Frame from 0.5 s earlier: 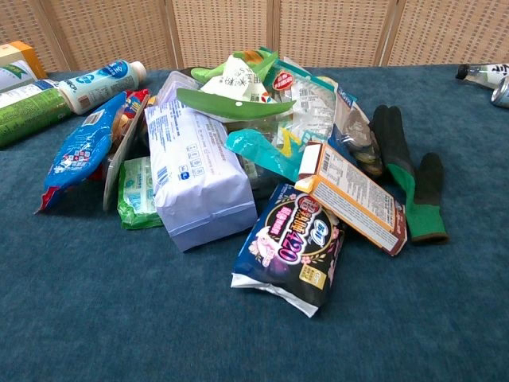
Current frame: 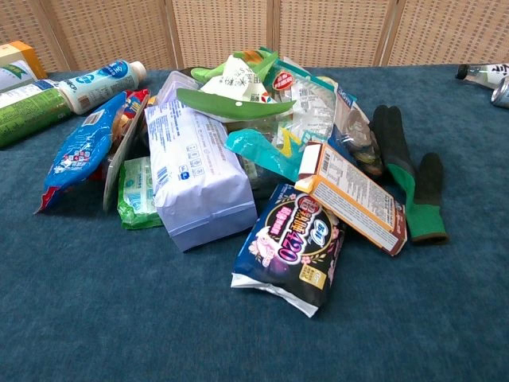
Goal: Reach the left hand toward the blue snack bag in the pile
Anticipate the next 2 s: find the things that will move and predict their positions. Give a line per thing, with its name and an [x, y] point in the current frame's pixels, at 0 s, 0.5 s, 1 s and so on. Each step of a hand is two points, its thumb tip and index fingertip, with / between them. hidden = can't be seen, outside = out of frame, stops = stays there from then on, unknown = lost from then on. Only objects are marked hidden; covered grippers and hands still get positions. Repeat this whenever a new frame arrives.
blue snack bag: [82, 150] [82, 150] [89, 151] [64, 149] [16, 45]
left robot hand: outside [0, 134]/[44, 81] [55, 174]/[124, 122] [30, 156]/[94, 115] outside

